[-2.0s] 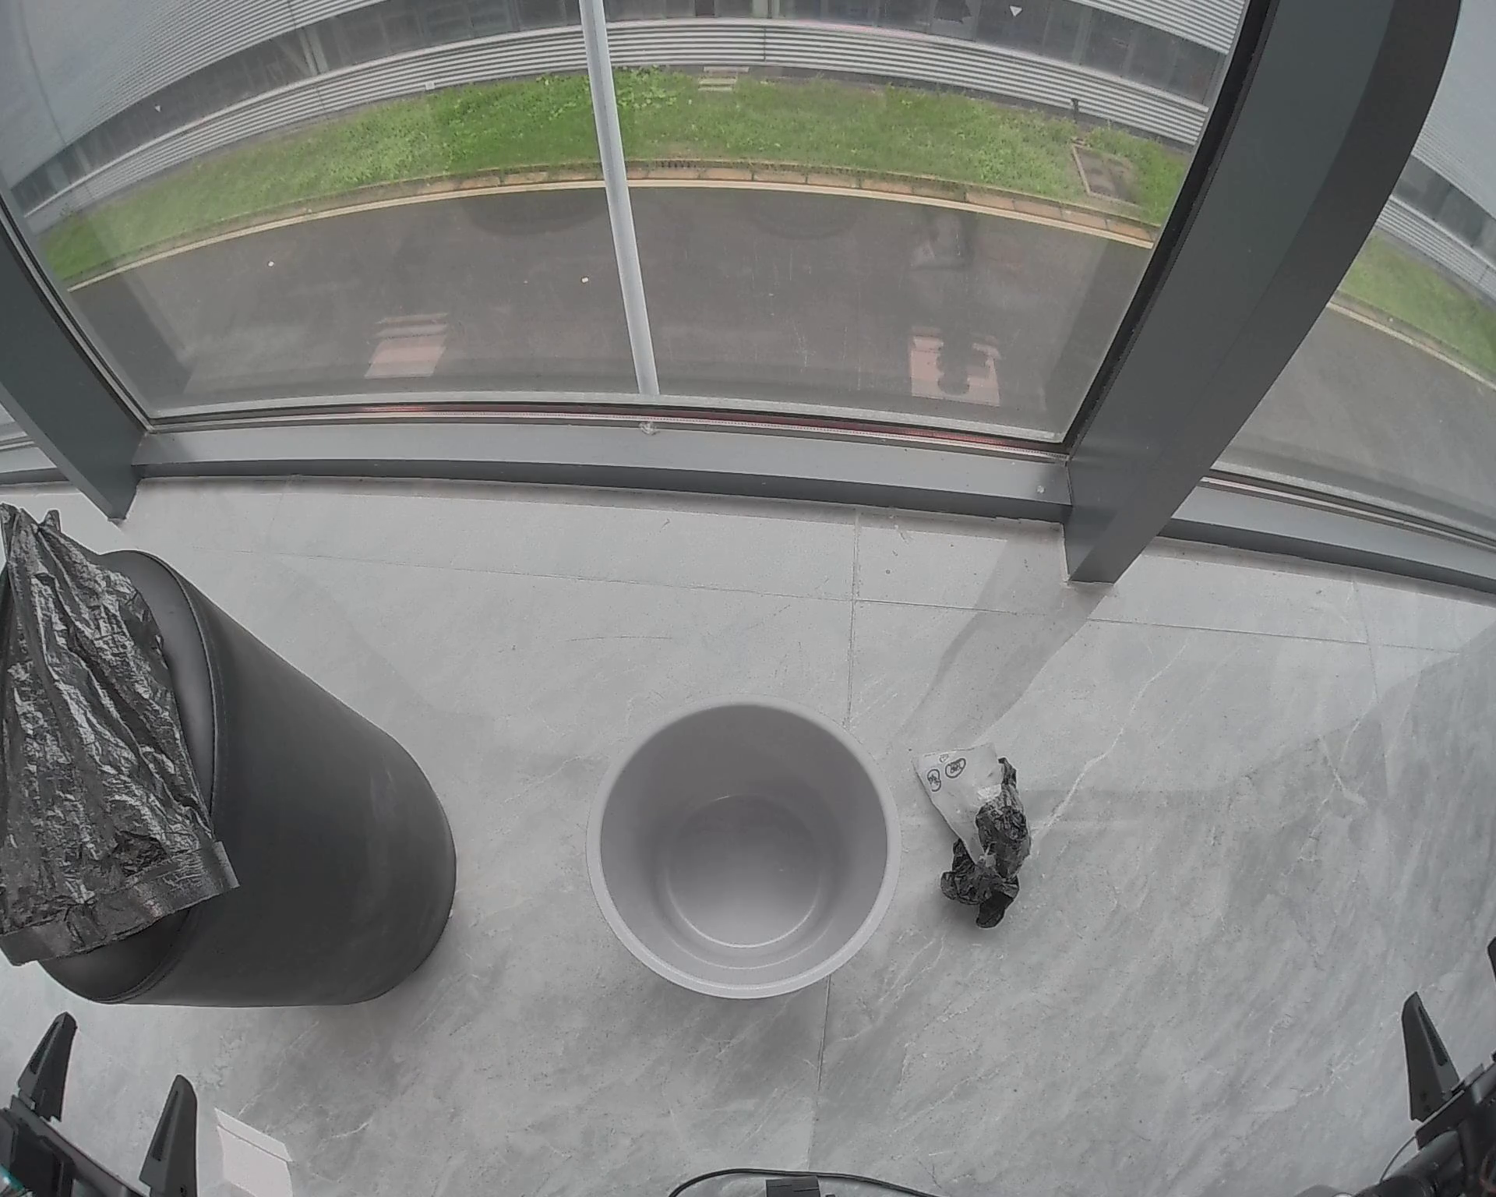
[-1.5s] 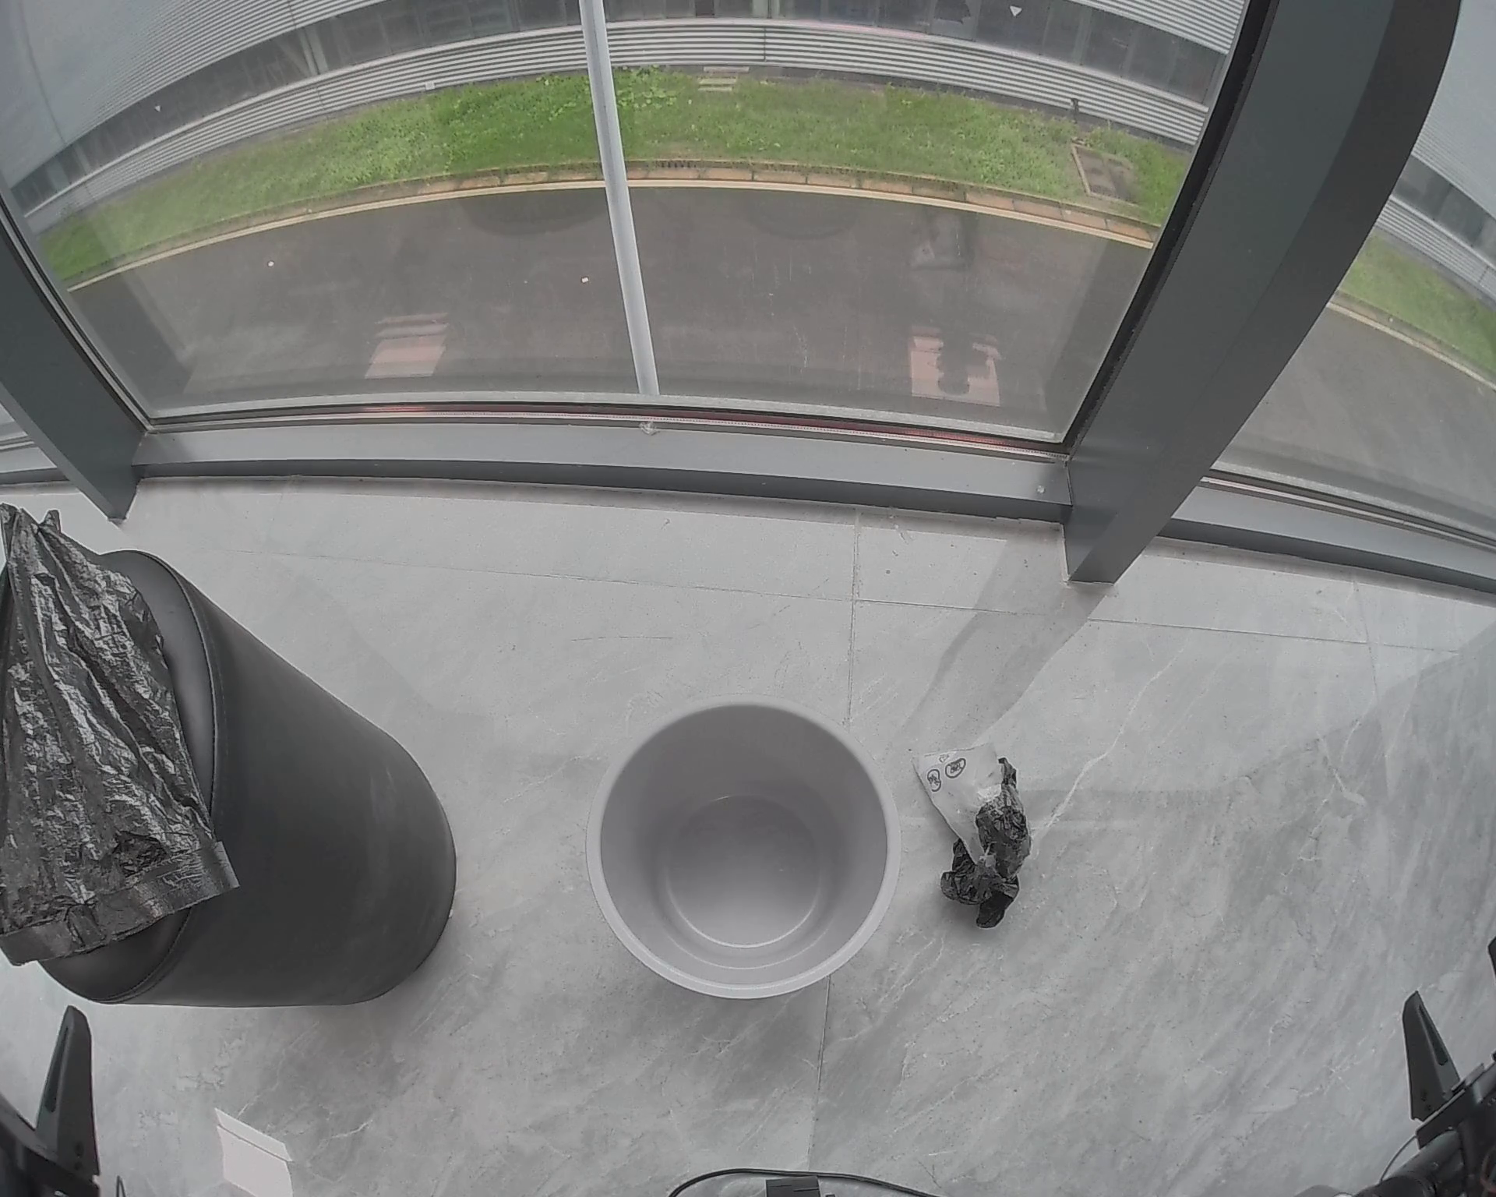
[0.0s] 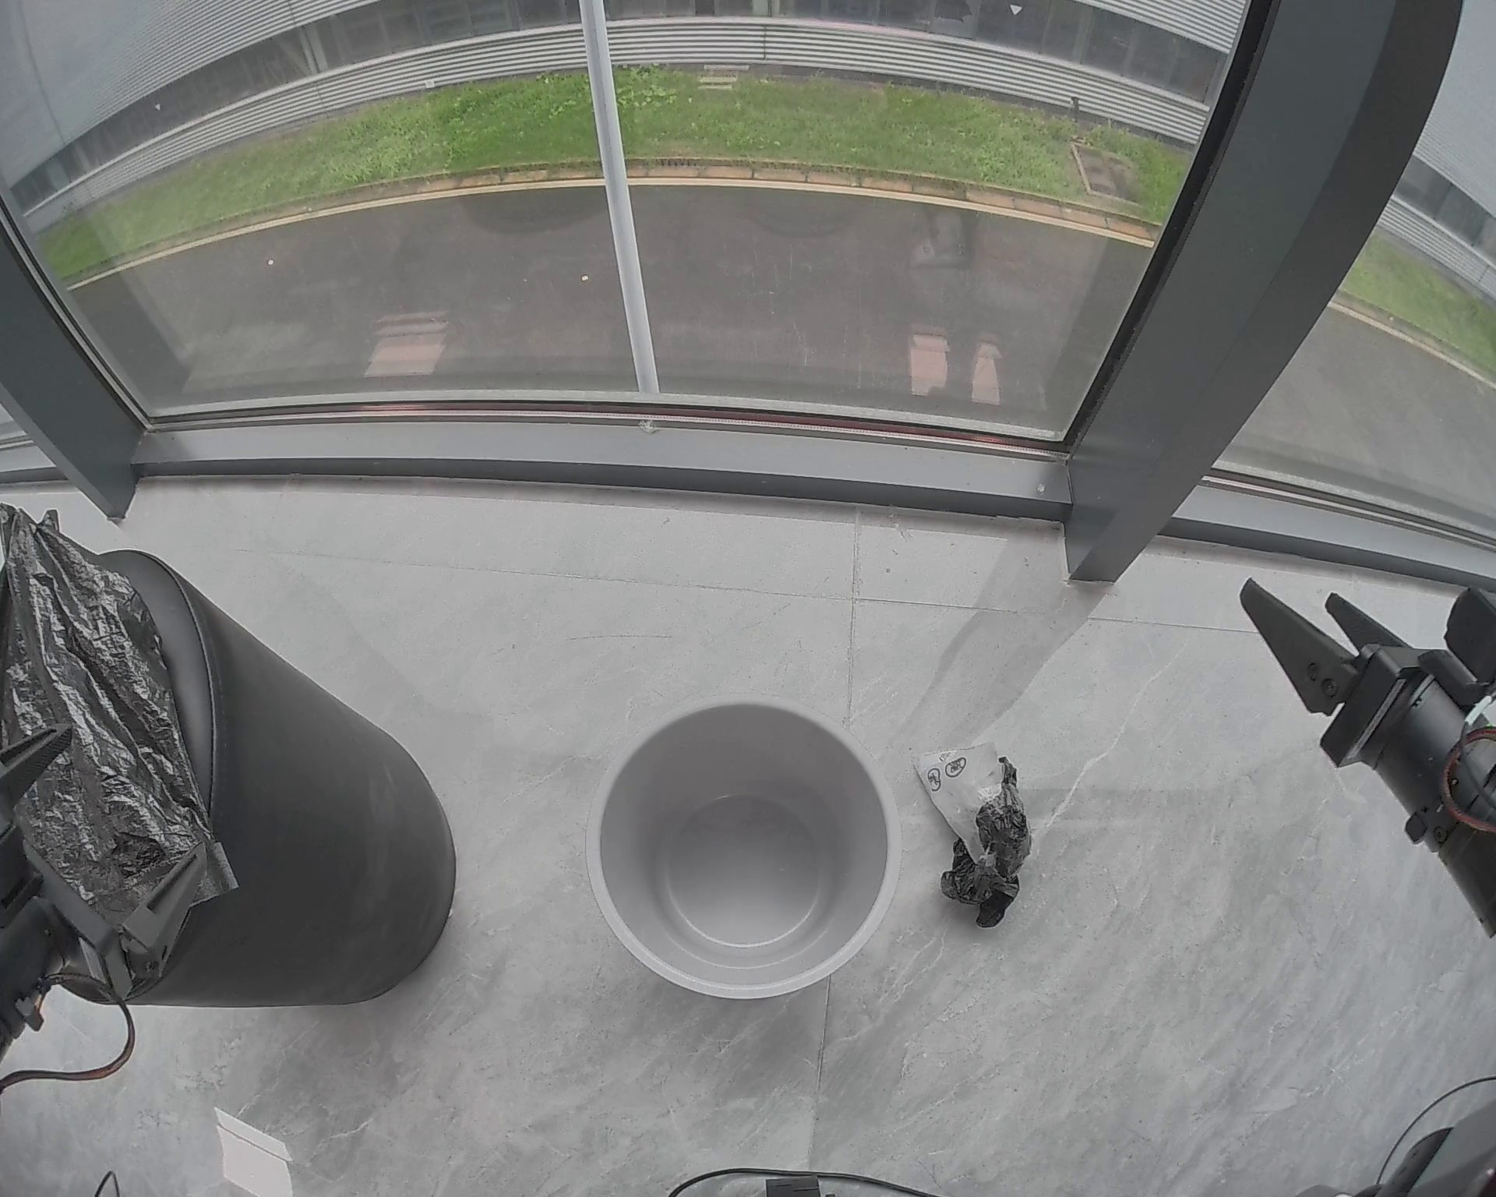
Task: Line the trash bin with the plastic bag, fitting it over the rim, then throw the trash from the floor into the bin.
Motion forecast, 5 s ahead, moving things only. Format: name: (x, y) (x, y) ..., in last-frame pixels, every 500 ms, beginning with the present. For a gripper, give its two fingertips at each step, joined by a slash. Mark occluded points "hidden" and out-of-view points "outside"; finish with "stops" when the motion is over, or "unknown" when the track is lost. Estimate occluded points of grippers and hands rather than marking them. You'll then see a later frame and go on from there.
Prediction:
black plastic bag: (93, 748) (93, 748) (93, 748) (93, 746) (91, 744) (91, 739) (75, 727) (105, 708) (168, 708) (257, 720) (386, 615)
robot's left gripper: (81, 742)/(206, 854) (66, 764)/(185, 895) (67, 834)/(185, 961) (78, 812)/(194, 937) (81, 758)/(192, 874) (89, 735)/(197, 845) (146, 770)/(151, 775) (214, 685)/(219, 688) (276, 621)/(278, 617) (352, 572)/(350, 563) (403, 391)/(400, 381)
robot's right gripper: (1251, 592)/(1330, 606) (1194, 641)/(1283, 647) (1191, 646)/(1280, 652) (1186, 652)/(1275, 658) (1192, 647)/(1281, 654) (1194, 645)/(1283, 653) (1195, 647)/(1284, 655) (1185, 673)/(1276, 676) (1180, 684)/(1271, 686) (1107, 739)/(1204, 729) (958, 753)/(1080, 717)

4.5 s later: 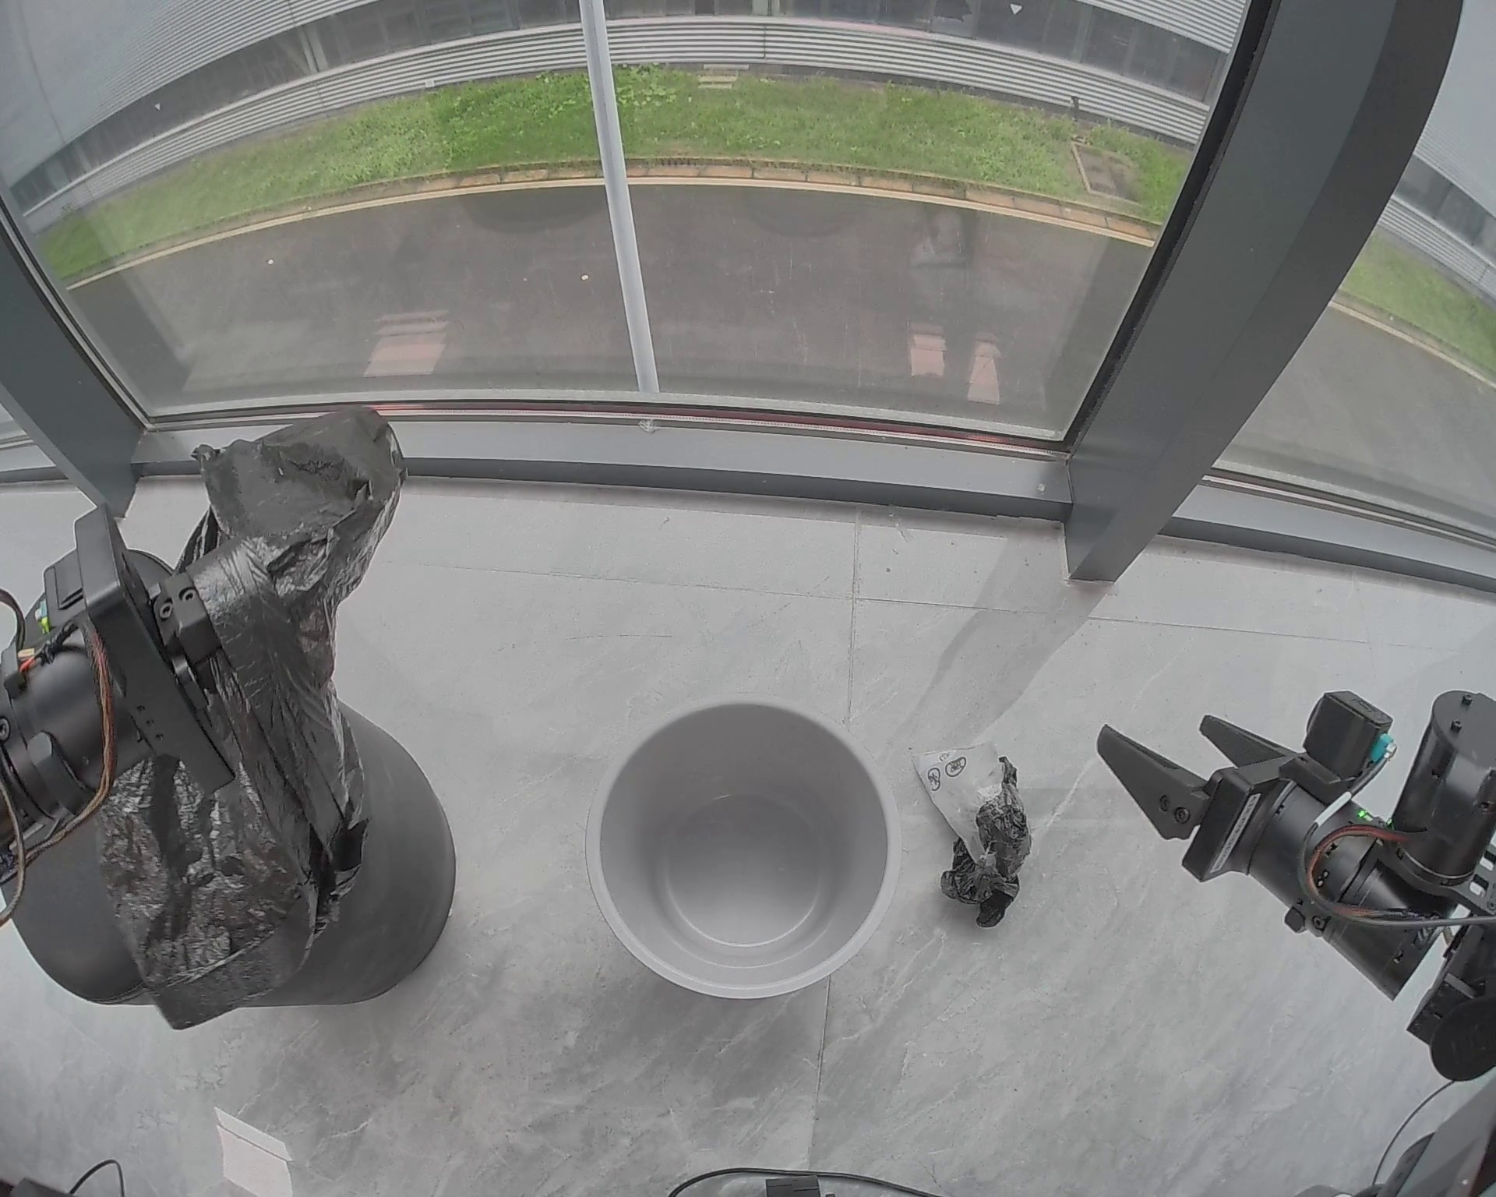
black plastic bag: (257, 720) (386, 615) (514, 510) (566, 500) (542, 496) (525, 499) (524, 553) (567, 695) (651, 825) (733, 906) (739, 968)
robot's left gripper: (352, 572)/(350, 563) (403, 391)/(400, 381) (505, 343)/(502, 331) (564, 340)/(561, 327) (555, 332)/(551, 318) (525, 357)/(519, 340) (521, 379)/(516, 363) (509, 561)/(506, 551) (591, 652)/(590, 645) (665, 797)/(665, 791) (648, 880)/(649, 875)
robot's right gripper: (1107, 739)/(1204, 729) (958, 753)/(1080, 717) (818, 806)/(953, 741) (661, 900)/(806, 814) (615, 886)/(759, 806) (583, 848)/(726, 776) (669, 816)/(675, 812) (736, 932)/(741, 928) (813, 1006)/(817, 1002) (857, 1033)/(860, 1030) (846, 1096)/(849, 1093)

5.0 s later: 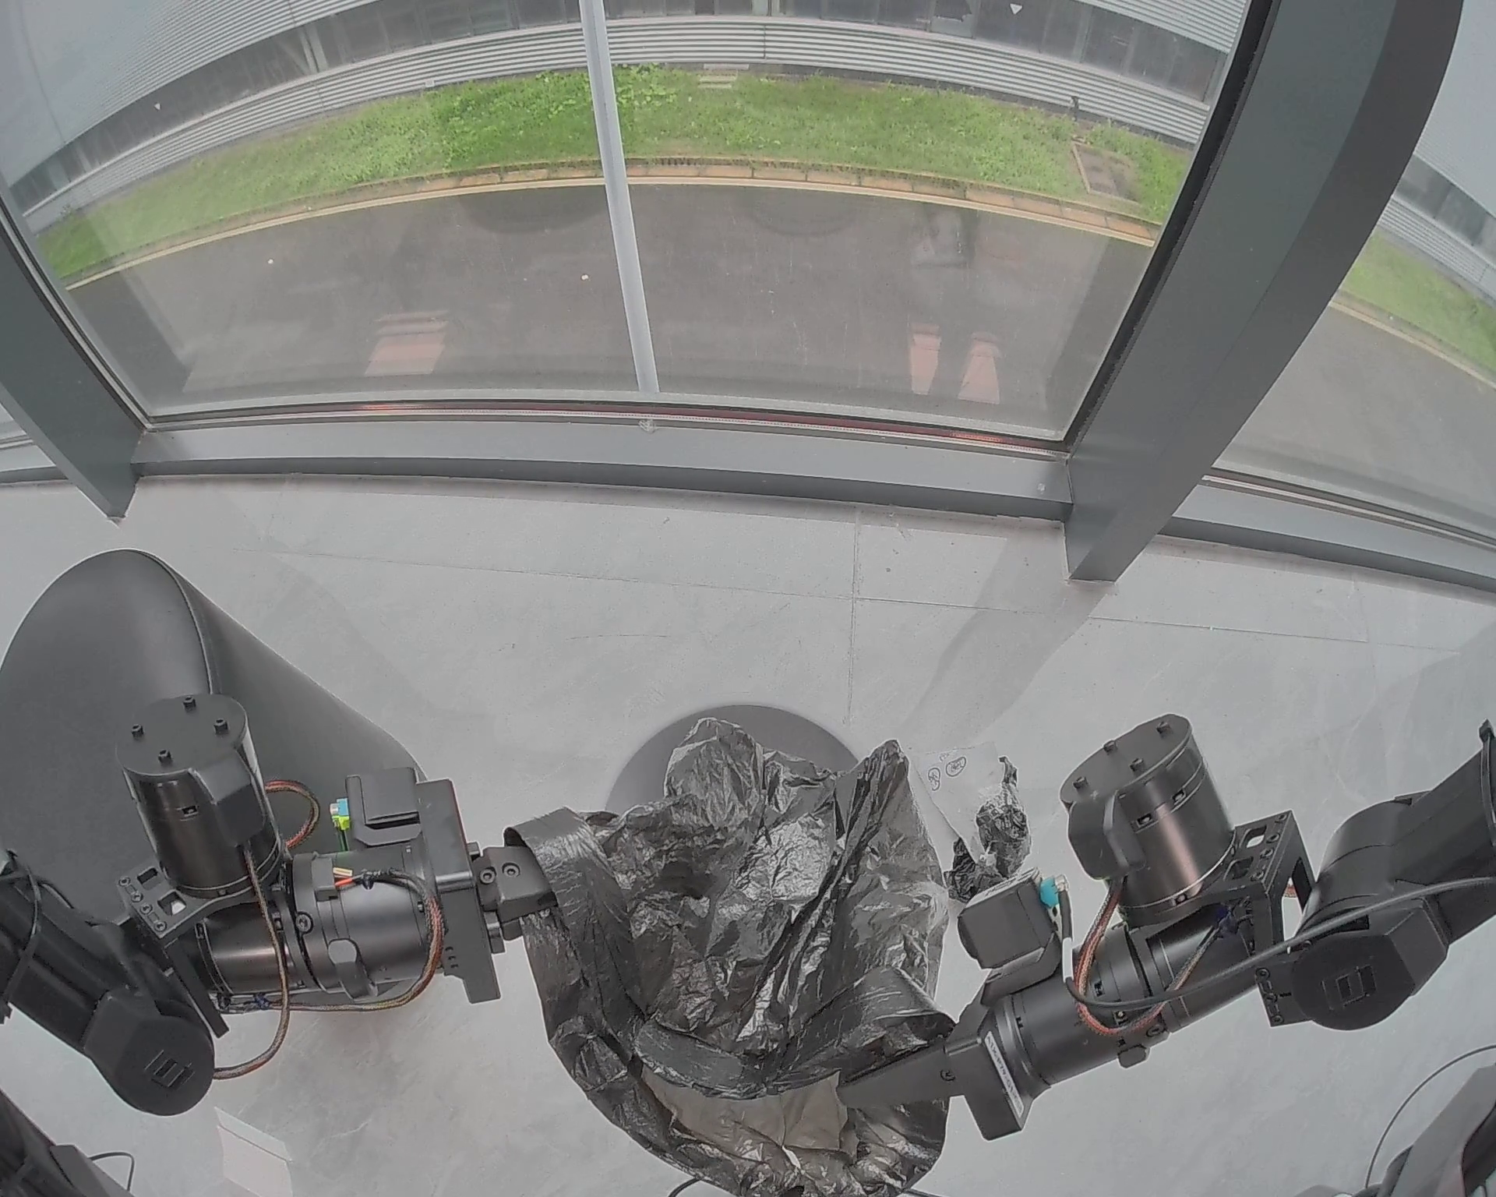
black plastic bag: (739, 968) (705, 992) (701, 965) (713, 914) (721, 889) (727, 895) (737, 904) (742, 904) (739, 895) stops
robot's left gripper: (648, 880)/(649, 875) (603, 926)/(603, 921) (616, 904)/(616, 899) (651, 837)/(651, 832) (657, 831)/(657, 826) (658, 832)/(658, 827) (667, 844)/(668, 840) (671, 842)/(672, 837) (658, 829)/(659, 825) stops
robot's right gripper: (846, 1096)/(849, 1093) (818, 1142)/(821, 1139) (804, 1033)/(808, 1030) (818, 963)/(821, 960) (824, 865)/(827, 864) (832, 891)/(835, 889) (849, 908)/(852, 907) (870, 893)/(874, 891) (887, 882)/(891, 881) (889, 876)/(914, 868) (885, 839)/(971, 812)

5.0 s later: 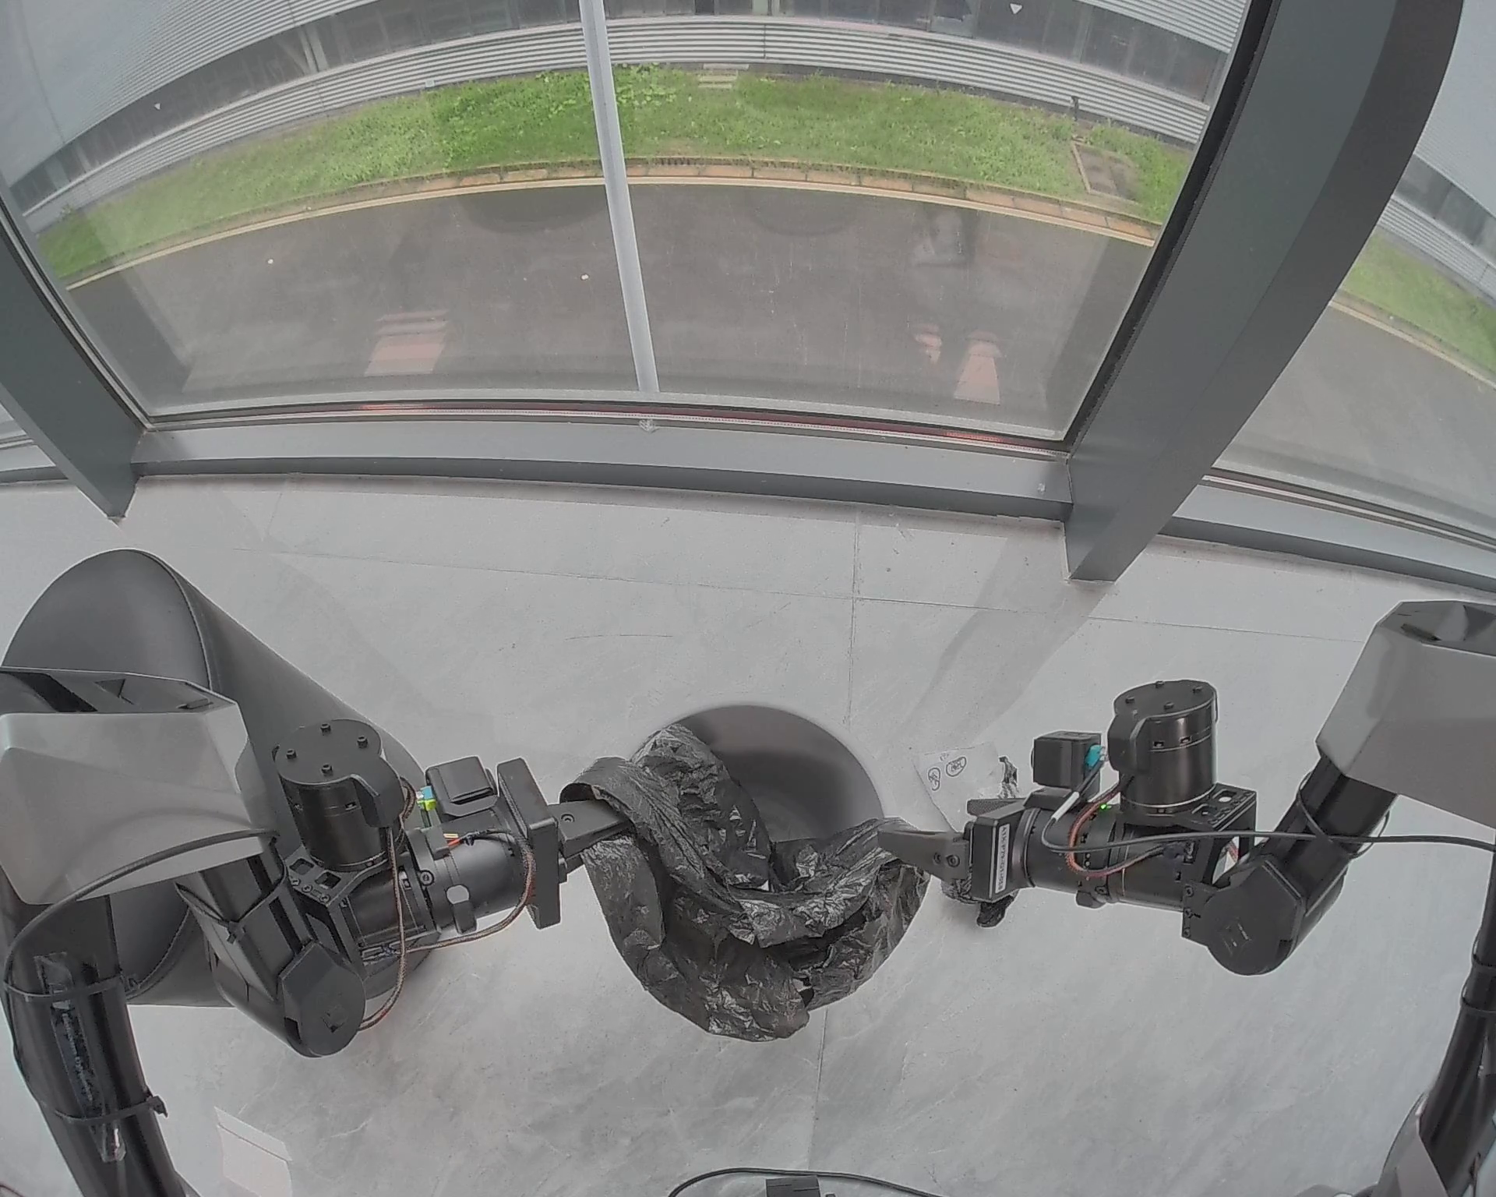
black plastic bag: (739, 891) (736, 888) (733, 885) (730, 881) (729, 879) (732, 879) (736, 867) (740, 848) (742, 831) stops
robot's left gripper: (659, 821)/(659, 817) (657, 813)/(657, 809) (655, 808)/(655, 803) (656, 808)/(657, 804) (663, 823)/(665, 820) (657, 846)/(659, 844) (642, 889)/(645, 891) (620, 826)/(624, 828) (616, 770)/(620, 772) (587, 751)/(591, 753) (575, 748)/(579, 750)
robot's right gripper: (885, 839)/(971, 812) (801, 821)/(911, 753) (712, 933)/(822, 839) (728, 915)/(835, 833) (740, 863)/(854, 791) (772, 784)/(893, 727) (786, 758)/(907, 706) (796, 719)/(917, 675) (805, 675)/(924, 643) stops

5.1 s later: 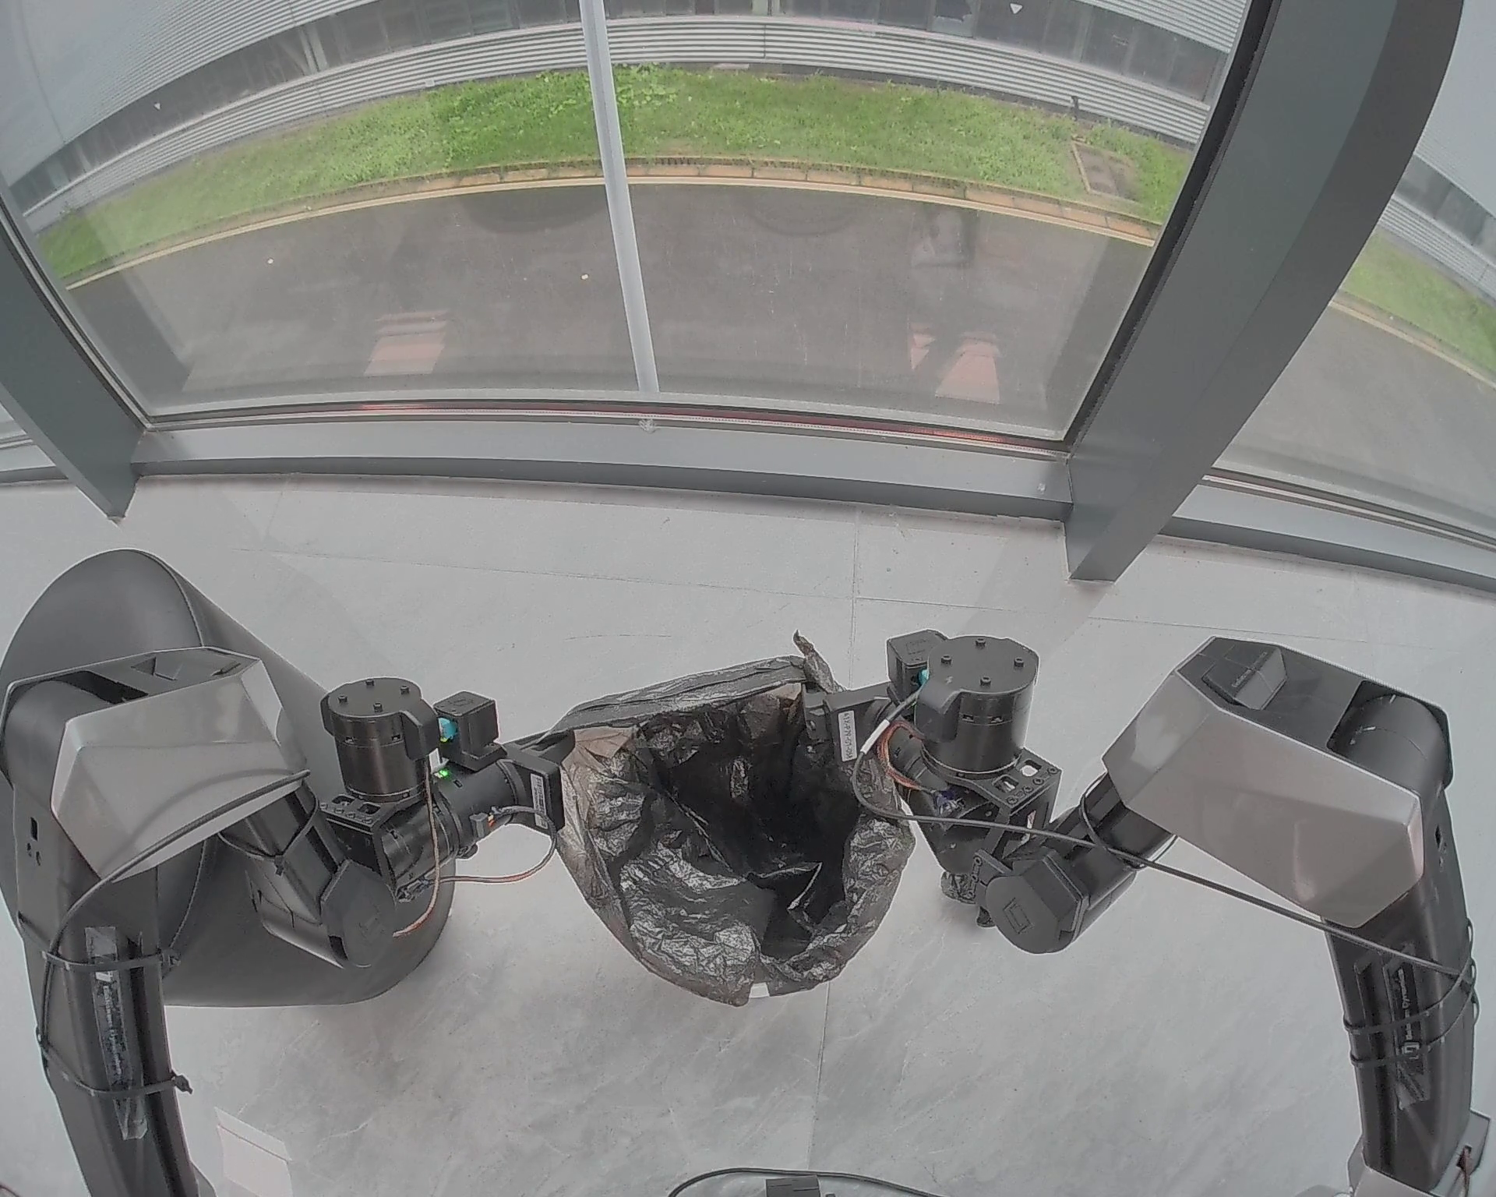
robot's left gripper: (571, 747)/(576, 749) (552, 741)/(613, 762) (538, 727)/(634, 753) (527, 714)/(623, 730) (528, 718)/(625, 734) (530, 714)/(628, 730) (542, 712)/(641, 730) (543, 713)/(642, 731) (543, 710)/(642, 728) (537, 748)/(636, 766) (538, 794)/(636, 832)
robot's right gripper: (812, 671)/(927, 643) (813, 669)/(929, 642) (815, 666)/(931, 640) (828, 667)/(943, 645) (830, 670)/(944, 647) (840, 698)/(952, 691) (886, 672)/(988, 693) (853, 699)/(956, 720) (833, 690)/(939, 710) (777, 735)/(891, 743) (808, 752)/(918, 761)

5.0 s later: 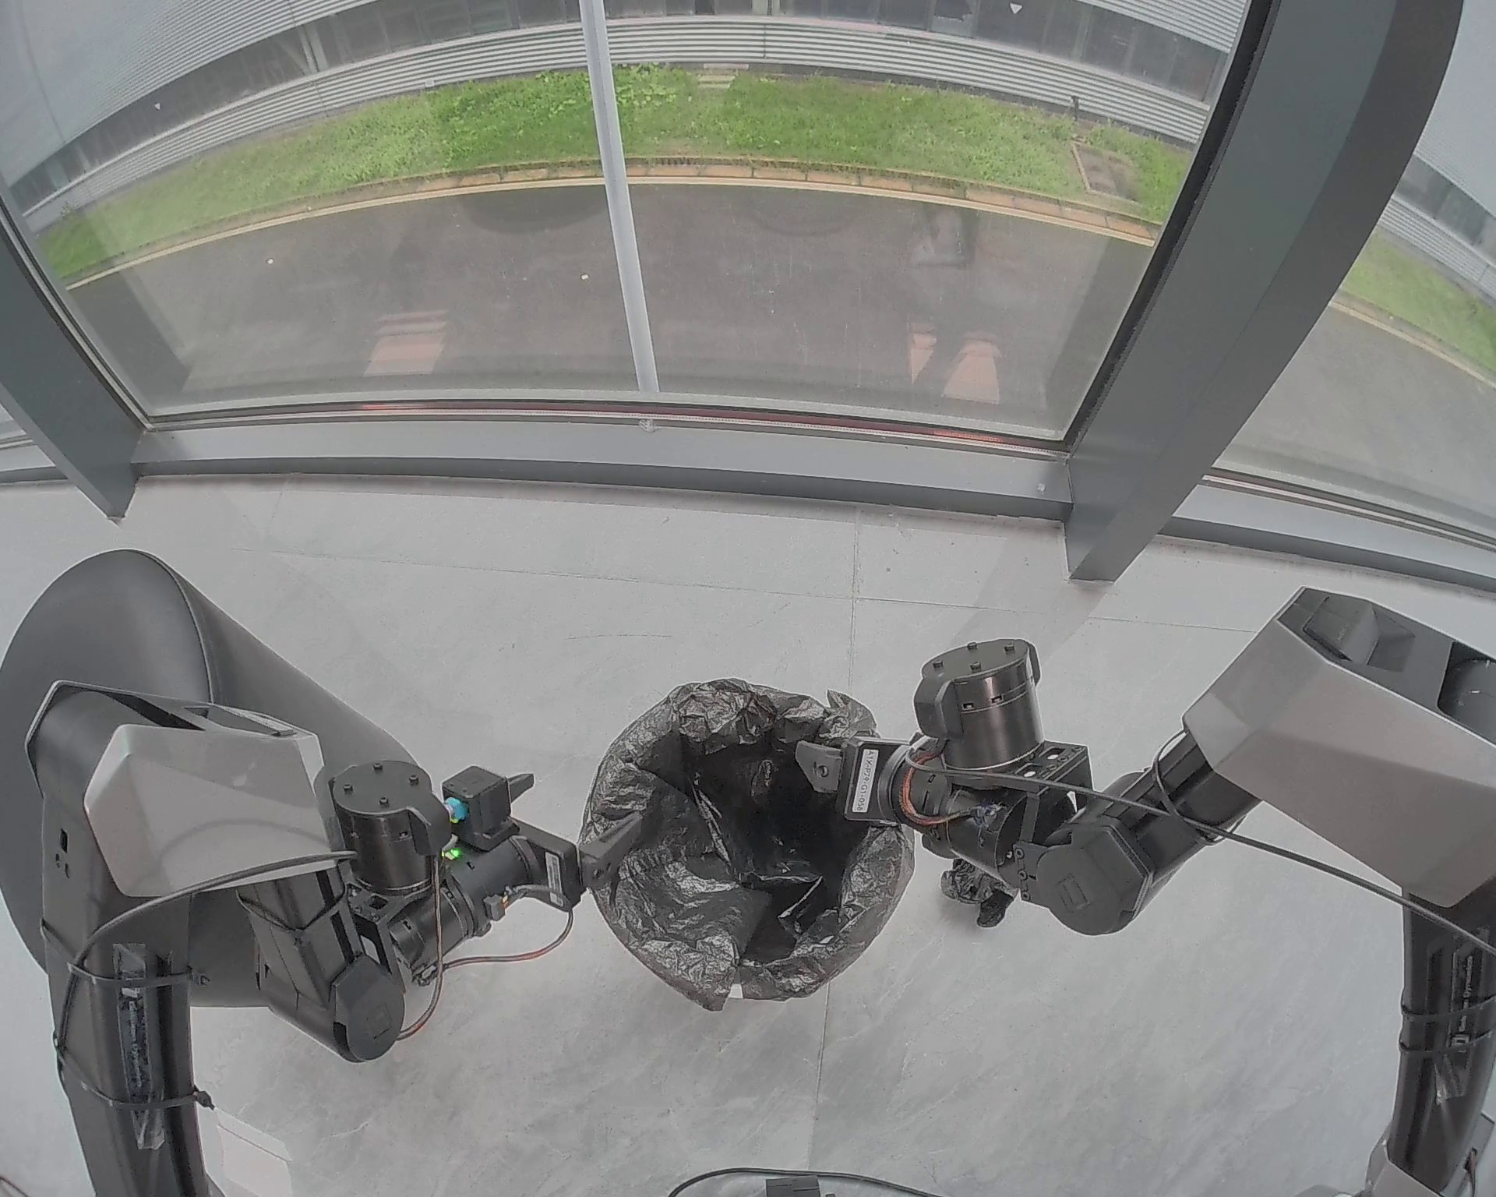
robot's left gripper: (538, 794)/(636, 832) (527, 816)/(625, 860) (533, 817)/(632, 858) (535, 784)/(637, 814) (534, 775)/(636, 803) (527, 750)/(629, 767) (514, 743)/(616, 752) (512, 739)/(614, 748) (511, 737)/(613, 745) (499, 717)/(604, 725) (487, 701)/(591, 708)
robot's right gripper: (808, 752)/(918, 761) (813, 769)/(921, 777) (857, 807)/(963, 813) (862, 865)/(969, 863) (847, 889)/(957, 882) (802, 751)/(922, 744) (688, 743)/(813, 723) (646, 747)/(767, 727) (645, 763)/(765, 739) (784, 790)/(912, 766) (962, 766)/(1060, 743)

